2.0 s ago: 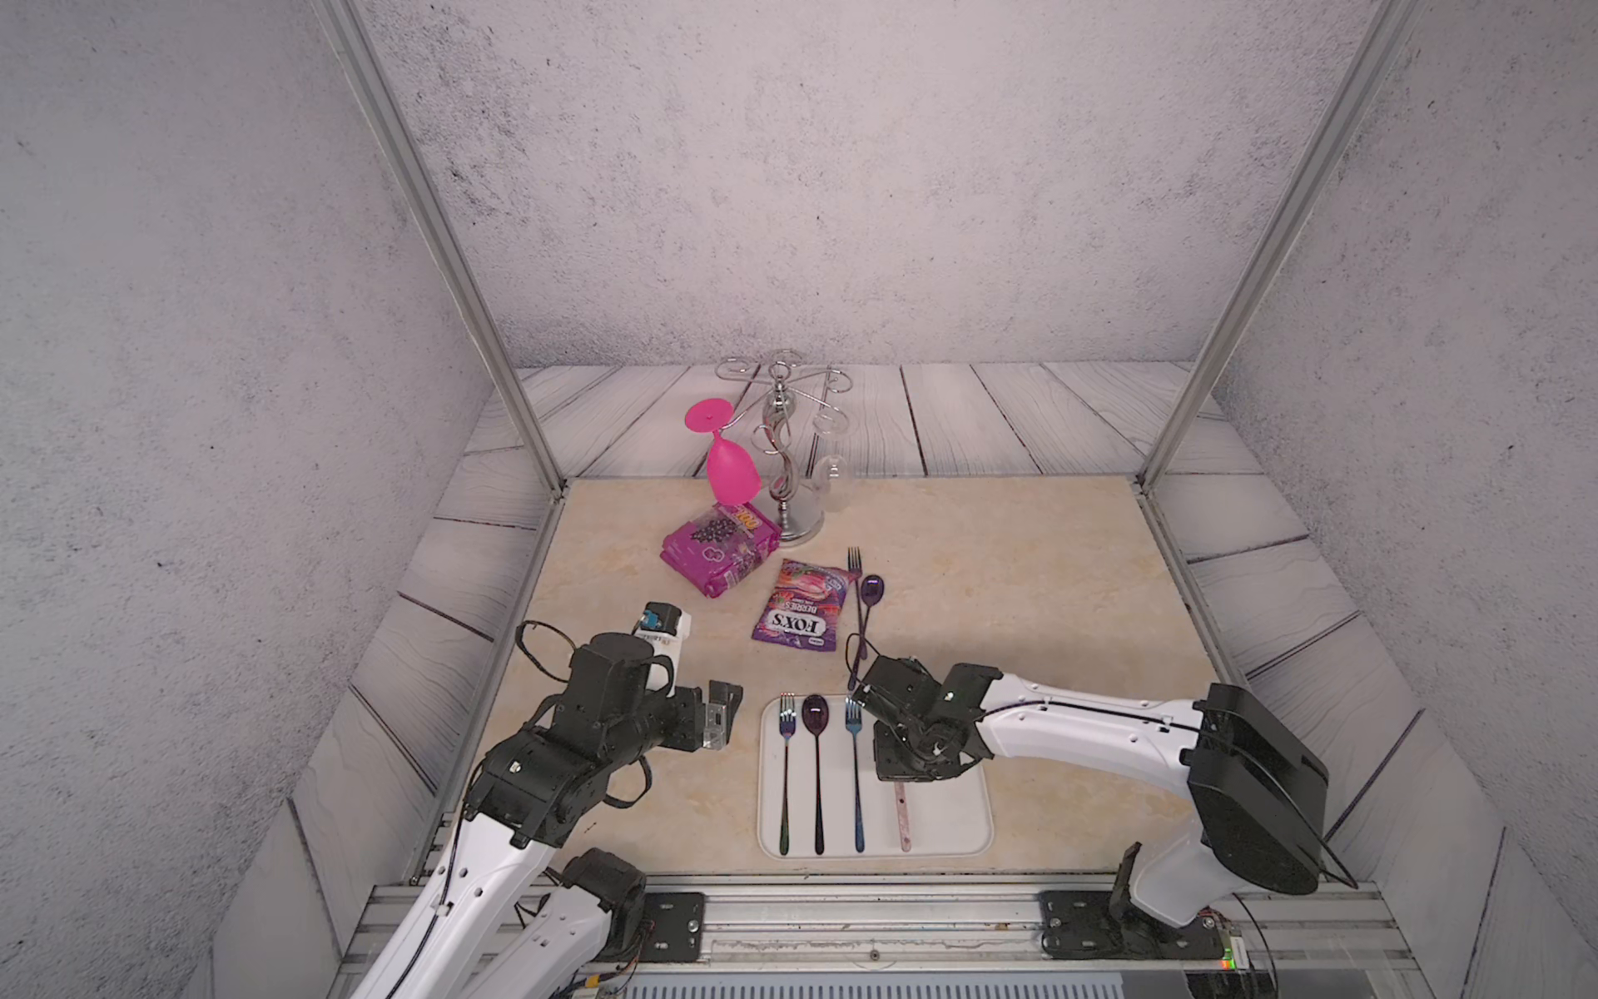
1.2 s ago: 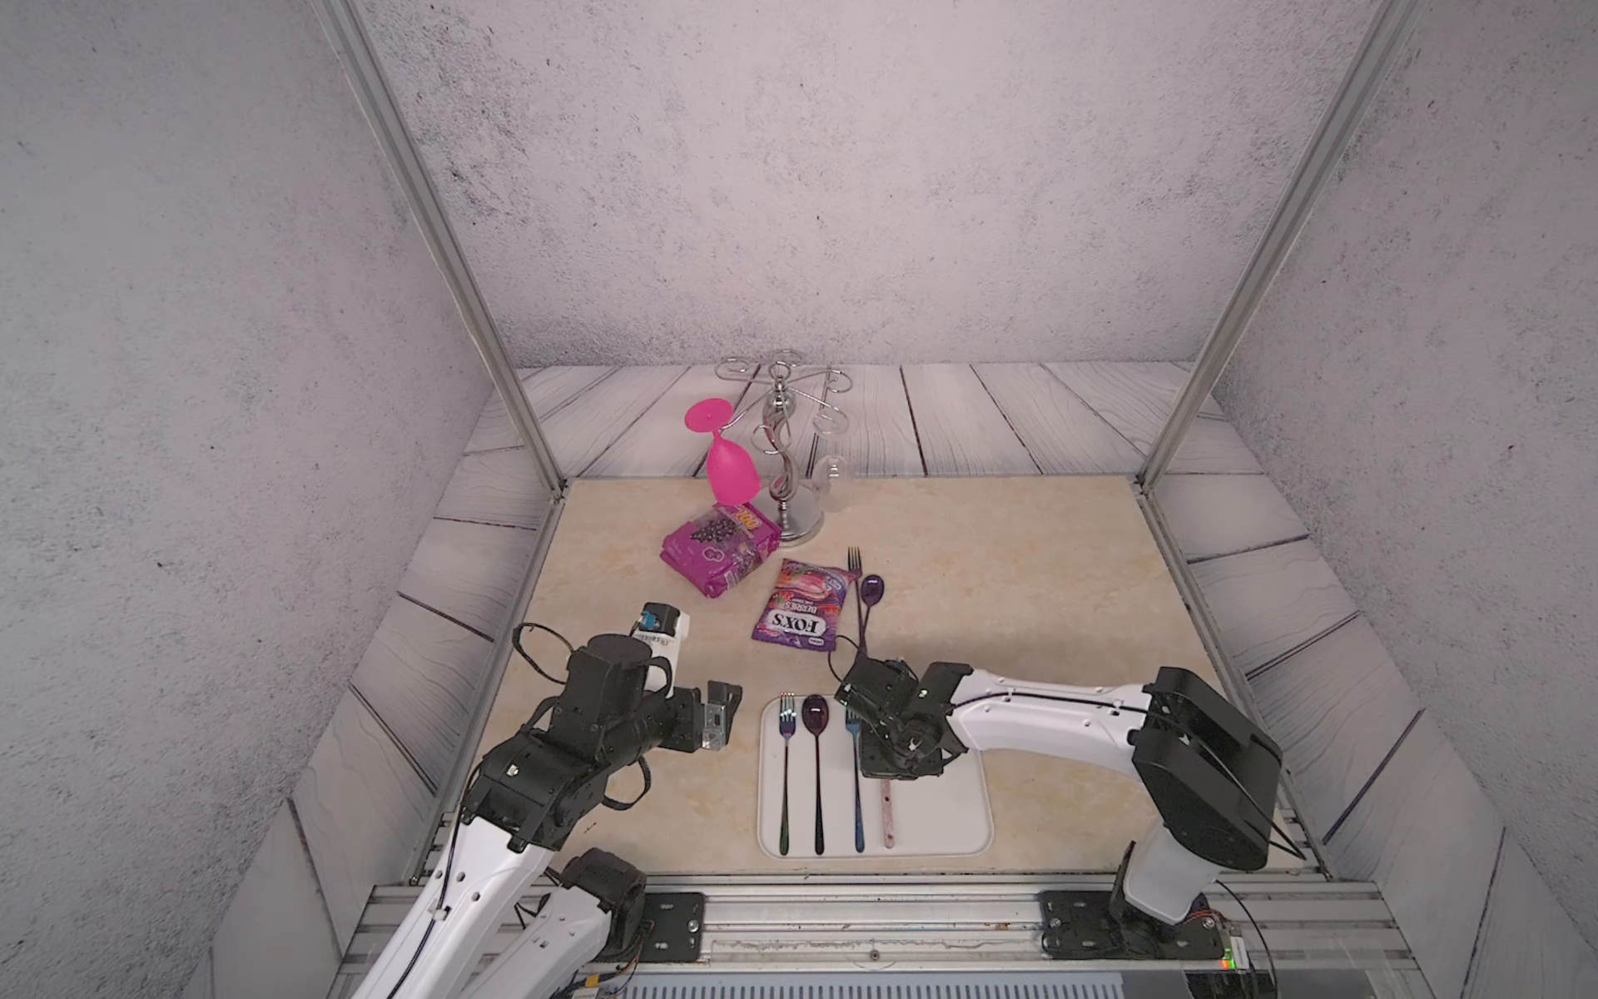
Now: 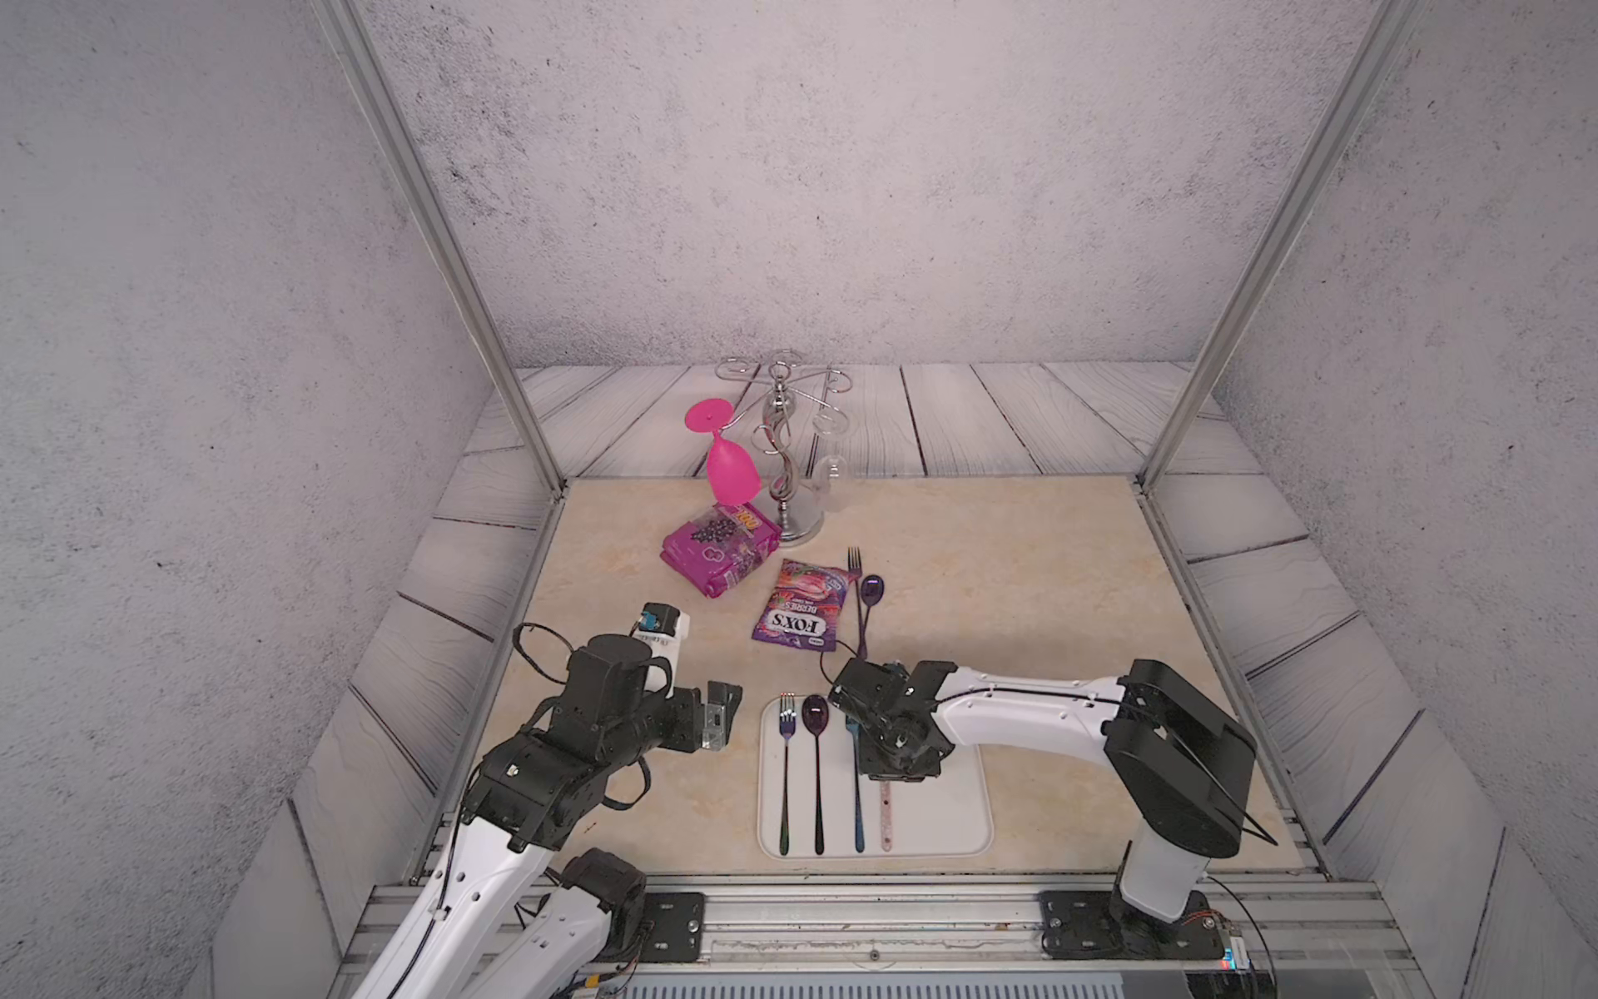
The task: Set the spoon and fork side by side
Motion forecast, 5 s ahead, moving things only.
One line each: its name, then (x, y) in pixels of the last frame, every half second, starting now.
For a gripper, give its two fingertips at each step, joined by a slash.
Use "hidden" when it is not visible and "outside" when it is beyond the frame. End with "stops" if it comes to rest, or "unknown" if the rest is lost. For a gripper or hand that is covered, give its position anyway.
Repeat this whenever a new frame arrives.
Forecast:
dark purple fork: (856, 597) (856, 597) (856, 597) (855, 597) (860, 597) (939, 601) (956, 602) (956, 602) (958, 600) (959, 578) (969, 591)
dark purple spoon: (864, 627) (864, 627) (864, 627) (857, 623) (859, 620) (943, 626) (961, 627) stops
robot's right gripper: (878, 768)/(895, 769) (874, 688)/(897, 688) (860, 596)/(875, 596) (854, 609)/(866, 609) (858, 602)/(864, 601) (940, 610)/(949, 610) (939, 575)/(954, 573) (953, 595)/(965, 595) (954, 598)/(960, 599) (956, 584)/(956, 584) (972, 535)/(973, 536)

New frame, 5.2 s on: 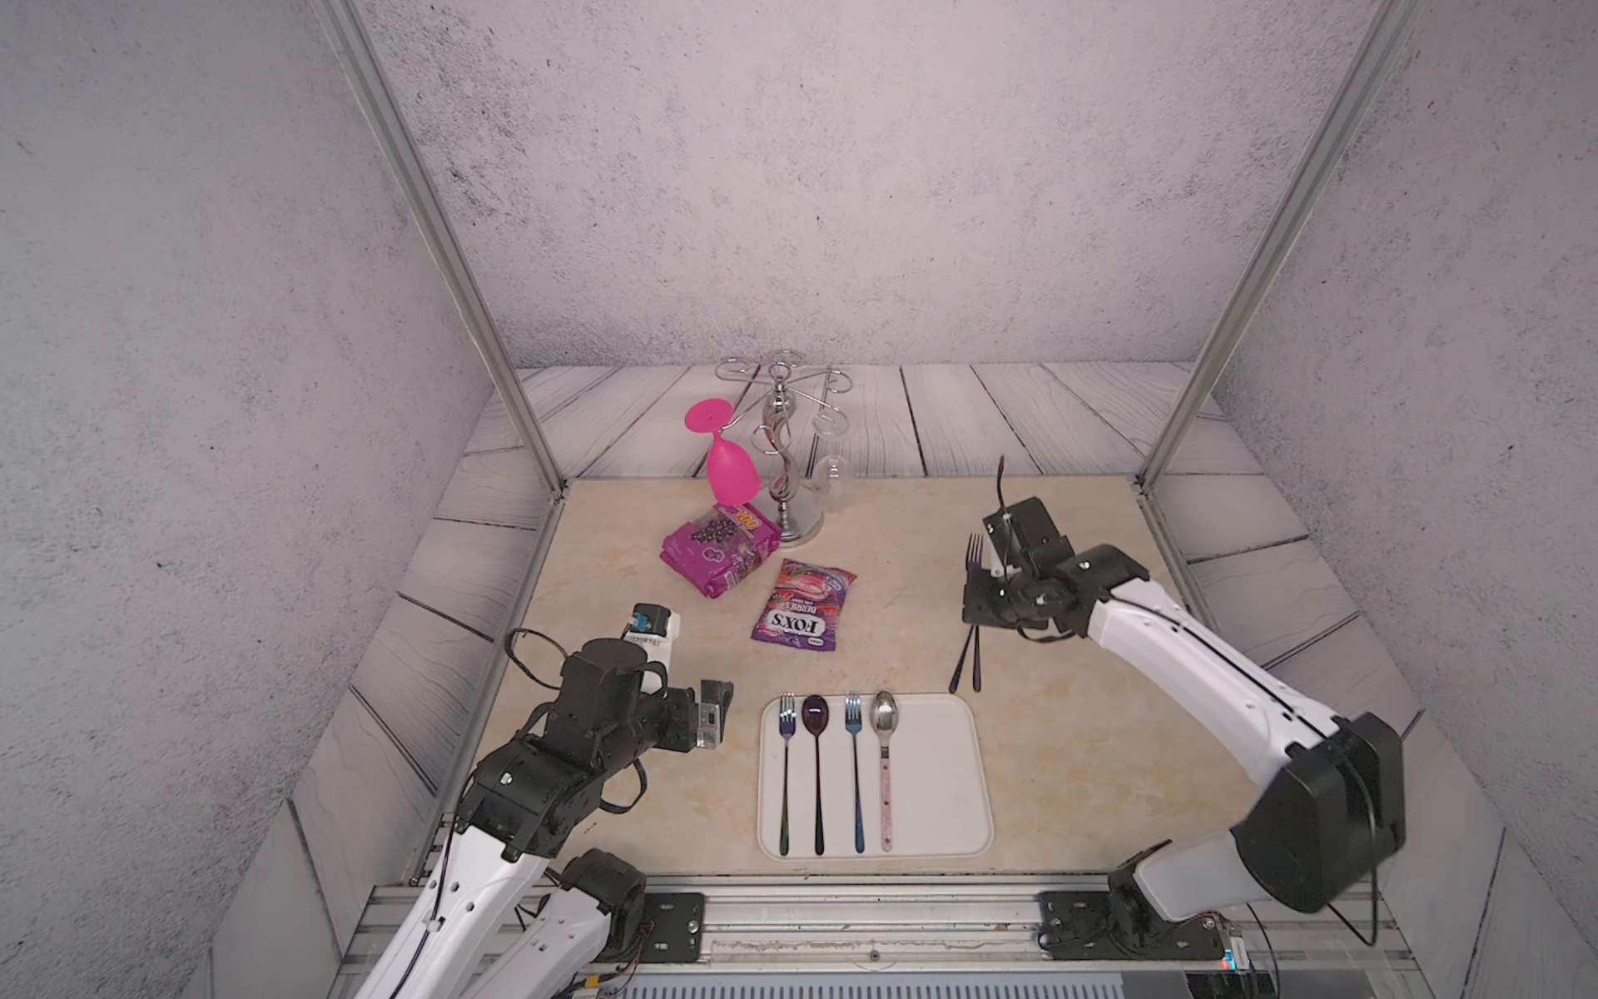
dark purple fork: (976, 609) (958, 667) (940, 725) (928, 761) stops
dark purple spoon: (969, 629) (969, 629) (969, 629) (969, 629) (969, 629) (969, 629) (969, 629) (969, 629) (969, 629) (983, 629) (987, 673)
robot's left gripper: (662, 681)/(731, 689) (663, 681)/(731, 690) (666, 682)/(734, 692) (701, 687)/(760, 714) (741, 697)/(780, 758) (743, 697)/(781, 760) (749, 697)/(787, 753) stops
robot's right gripper: (974, 605)/(975, 605) (953, 762)/(953, 762) (932, 757)/(933, 757) (927, 753)/(928, 753) (927, 757)/(928, 757) (923, 758)/(938, 760) (940, 681)/(965, 686) (962, 627)/(980, 633) (966, 626)/(979, 631) (979, 621)/(979, 621) (1003, 645)/(1003, 645)

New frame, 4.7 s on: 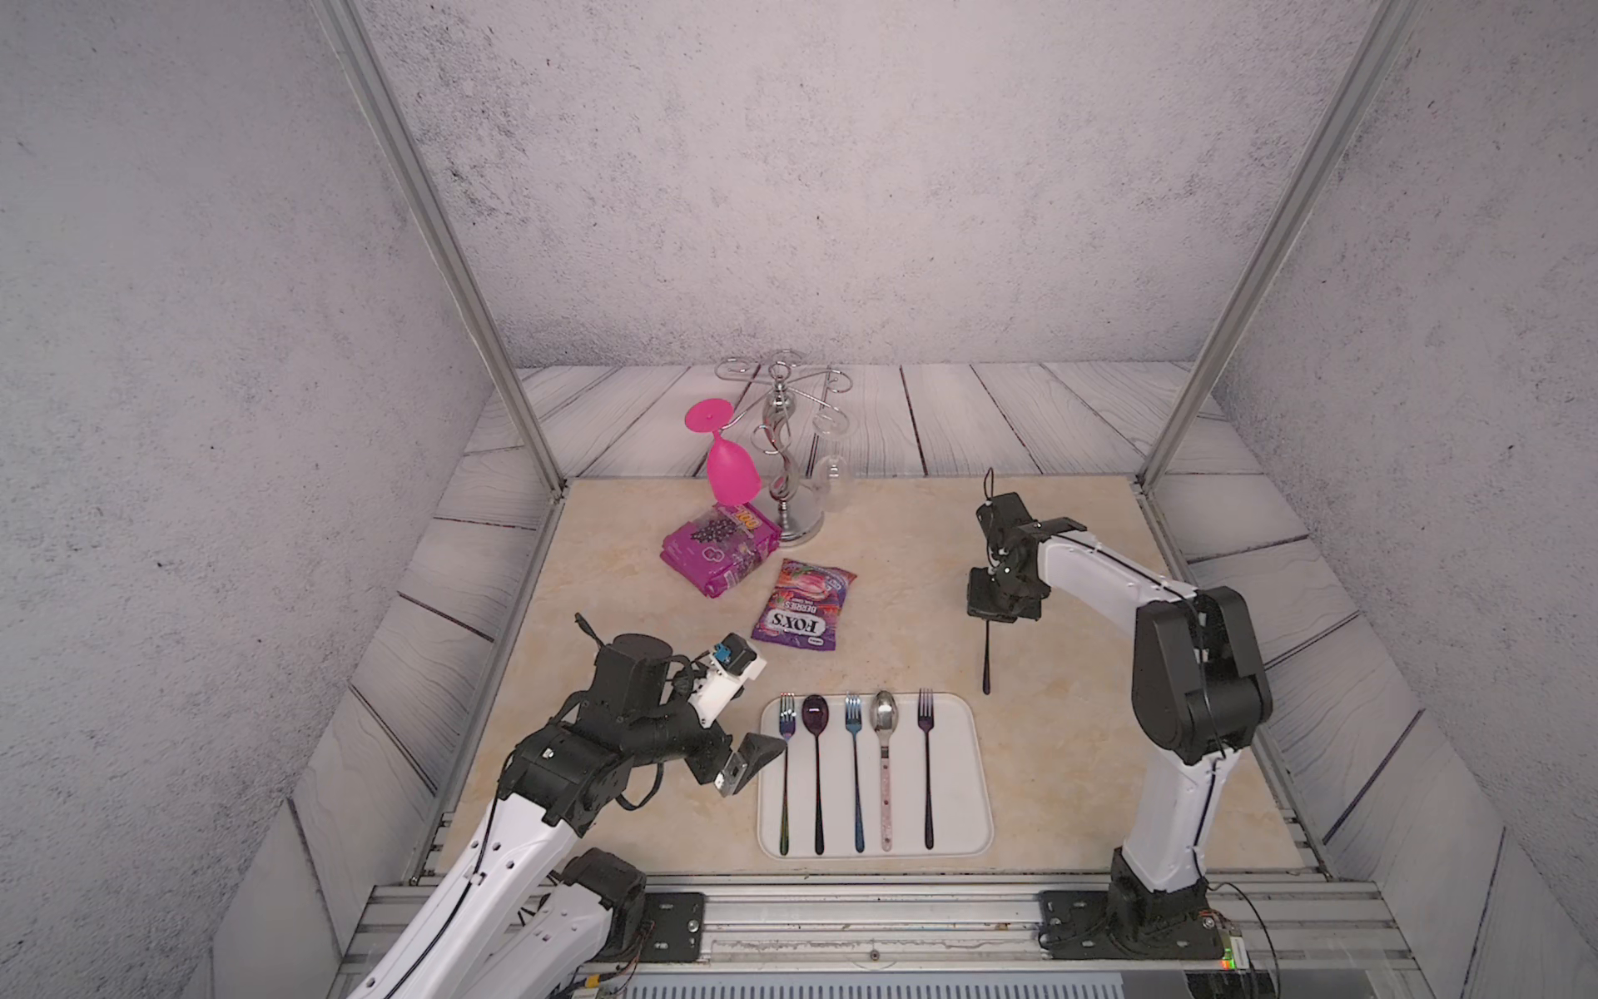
dark purple spoon: (989, 629) (986, 702) (964, 754) stops
robot's left gripper: (743, 691)/(784, 746) (740, 689)/(781, 744) (738, 691)/(780, 746) (737, 694)/(780, 748) (737, 694)/(780, 749) (735, 693)/(779, 747) (704, 664)/(764, 692) (621, 629)/(687, 628) (598, 618)/(664, 614) (604, 604)/(666, 599) (610, 605)/(671, 601)
robot's right gripper: (987, 616)/(988, 616) (985, 685)/(986, 685) (960, 738)/(961, 738) (956, 743)/(957, 743) (956, 747)/(957, 748) (954, 749)/(968, 750) (959, 655)/(1022, 652) (1057, 614)/(1125, 624) (1054, 612)/(1118, 620) stops

